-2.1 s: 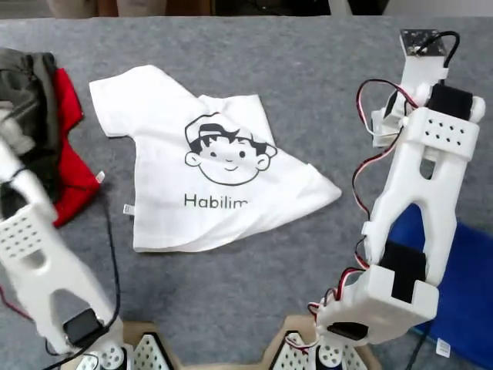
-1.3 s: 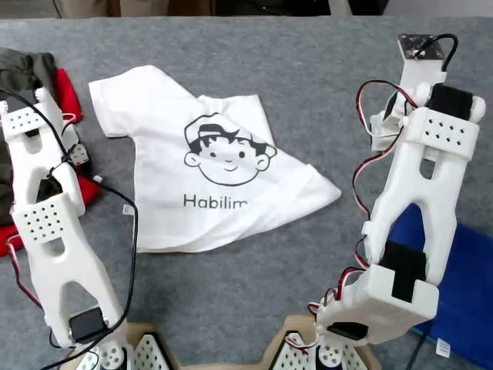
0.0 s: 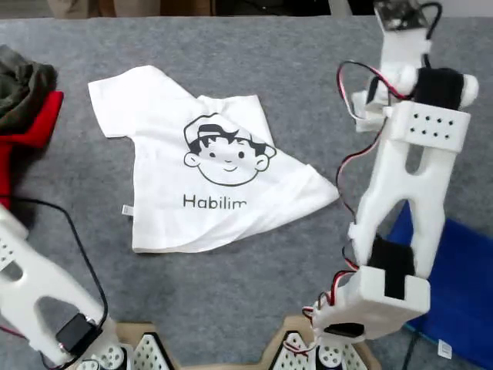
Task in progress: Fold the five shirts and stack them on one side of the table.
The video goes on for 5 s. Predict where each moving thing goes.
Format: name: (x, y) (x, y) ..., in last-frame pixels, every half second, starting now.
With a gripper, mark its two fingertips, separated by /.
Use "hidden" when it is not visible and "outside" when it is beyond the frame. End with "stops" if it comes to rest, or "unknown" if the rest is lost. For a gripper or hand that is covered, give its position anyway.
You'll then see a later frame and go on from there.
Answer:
white printed T-shirt: (206, 165) (206, 165) (206, 165) (206, 165) (206, 165) (205, 166) (205, 166) (200, 170) (181, 179) (162, 188) (156, 191)
red shirt: (14, 168) (19, 176) stops
left gripper: outside (37, 191)/(15, 199) (121, 250)/(86, 251) (147, 248)/(112, 251) (144, 247)/(118, 250) (141, 247)/(124, 249) (139, 246)/(129, 248) (123, 246)/(116, 248) (85, 249)/(78, 251) (47, 252)/(40, 255) (29, 253)/(22, 255)
right gripper: (376, 126)/(387, 128) (360, 122)/(371, 123) (360, 122)/(371, 123) (351, 136)/(360, 137) (351, 136)/(360, 137) (351, 136)/(360, 137) (351, 136)/(360, 137) (351, 136)/(360, 137) (302, 142)/(312, 141) (253, 149)/(263, 145) (243, 156)/(253, 152)

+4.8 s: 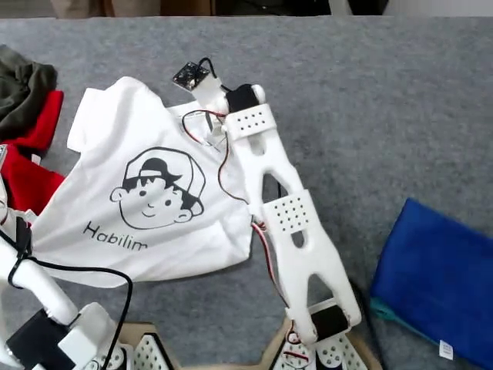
white printed T-shirt: (151, 193) (163, 188) (177, 186) (195, 200) (208, 209) (211, 212) (214, 214) (214, 214) (217, 216) (222, 220) (226, 226)
left gripper: (25, 254)/(18, 257) (34, 251)/(28, 254) (43, 244)/(36, 246) (45, 218)/(39, 221) (52, 197)/(46, 201) (67, 186)/(61, 190) (84, 178)/(77, 181) (98, 184)/(92, 187) (100, 185)/(94, 188) (105, 186)/(99, 189) (109, 187)/(102, 190)
right gripper: (223, 153)/(234, 147) (273, 162)/(282, 158) (318, 180)/(325, 178) (340, 233)/(347, 232) (343, 249)/(354, 245) (318, 209)/(337, 200) (282, 169)/(307, 156) (231, 153)/(247, 146) (239, 152)/(248, 148) (265, 168)/(272, 165) (292, 195)/(301, 190)

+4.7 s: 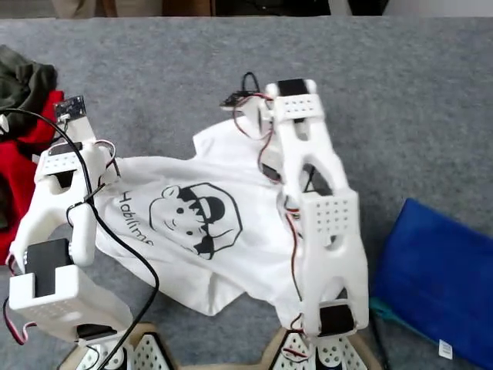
white printed T-shirt: (223, 223) (228, 228) (230, 230) (230, 230) (230, 230) (230, 230) (230, 230) (230, 230) (230, 224) (226, 190) (250, 154)
left gripper: (108, 187)/(102, 190) (109, 187)/(103, 190) (109, 187)/(103, 190) (109, 187)/(103, 190) (109, 187)/(103, 190) (109, 187)/(103, 190) (109, 187)/(103, 190) (109, 187)/(103, 190) (109, 187)/(103, 190) (91, 142)/(83, 146) (60, 101)/(50, 104)
right gripper: (276, 179)/(283, 176) (302, 205)/(313, 200) (310, 180)/(331, 170) (283, 148)/(307, 140) (270, 153)/(291, 145) (275, 152)/(292, 147) (277, 152)/(286, 150) (277, 152)/(284, 150) (284, 135)/(291, 133) (314, 71)/(323, 69) (406, 25)/(418, 23)

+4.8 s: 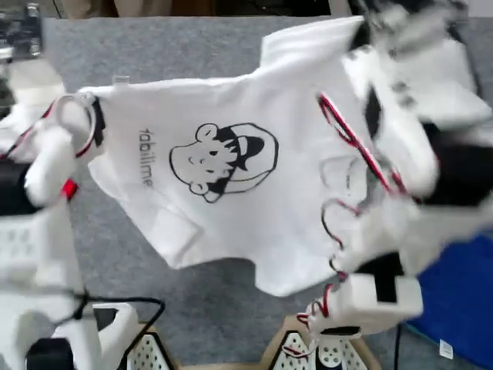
white printed T-shirt: (245, 156) (258, 150) (269, 150) (271, 141) (265, 137) (266, 154) (262, 164) (231, 144) (210, 134) (207, 136) (210, 138)
left gripper: (91, 97)/(82, 100) (14, 106)/(3, 109) (27, 112)/(17, 115) (28, 116)/(18, 120) (11, 119)/(6, 123) (1, 131)/(0, 135) (6, 133)/(5, 139) (34, 98)/(28, 102) (59, 72)/(51, 75) (78, 67)/(70, 71) (88, 69)/(81, 73)
right gripper: (365, 22)/(376, 20) (467, 29)/(481, 27) (485, 47)/(489, 40) (491, 38)/(491, 31) (491, 40)/(491, 33) outside outside outside (363, 7)/(373, 6) (344, 14)/(353, 13) (334, 20)/(344, 18)

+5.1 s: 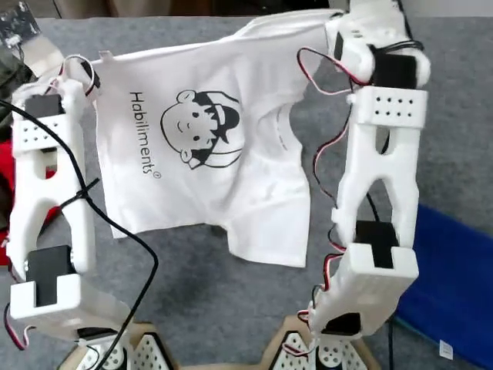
white printed T-shirt: (210, 136) (197, 170) (200, 176) (200, 177) (203, 179) (208, 182) stops
left gripper: (86, 66)/(79, 70) (92, 63)/(85, 67) (109, 126)/(102, 129) (110, 158)/(103, 161) (113, 173)/(106, 176) stops
right gripper: (337, 15)/(347, 14) (354, 12)/(367, 9) (254, 114)/(279, 106) (232, 143)/(247, 137) (250, 151)/(259, 147) (280, 161)/(289, 158) (287, 146)/(306, 142) (233, 133)/(257, 123) (221, 148)/(242, 139) (219, 148)/(239, 140) (214, 151)/(227, 145)

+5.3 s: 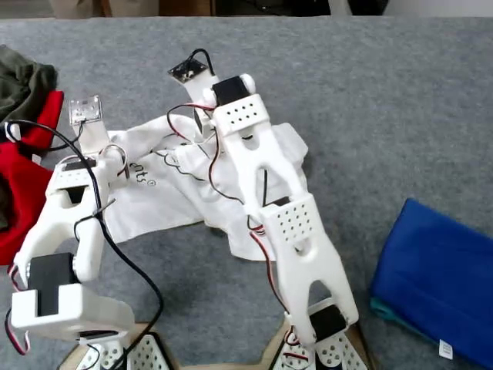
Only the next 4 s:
white printed T-shirt: (210, 183) (210, 183) (210, 176) (217, 157) (250, 163) (270, 179) (283, 193) (283, 200) (258, 186)
left gripper: (117, 175)/(110, 177) (117, 174)/(110, 177) (117, 165)/(110, 168) (114, 125)/(106, 127) (93, 112)/(84, 113) (58, 145)/(48, 145) (34, 166)/(23, 166) (27, 172)/(16, 172) (56, 145)/(46, 146)
right gripper: (211, 153)/(220, 148) (216, 144)/(224, 141) (234, 116)/(243, 113) (298, 58)/(309, 54) (421, 75)/(435, 72) (466, 113)/(471, 104) (491, 157)/(491, 146) (491, 148)/(491, 137) (422, 52)/(432, 46)

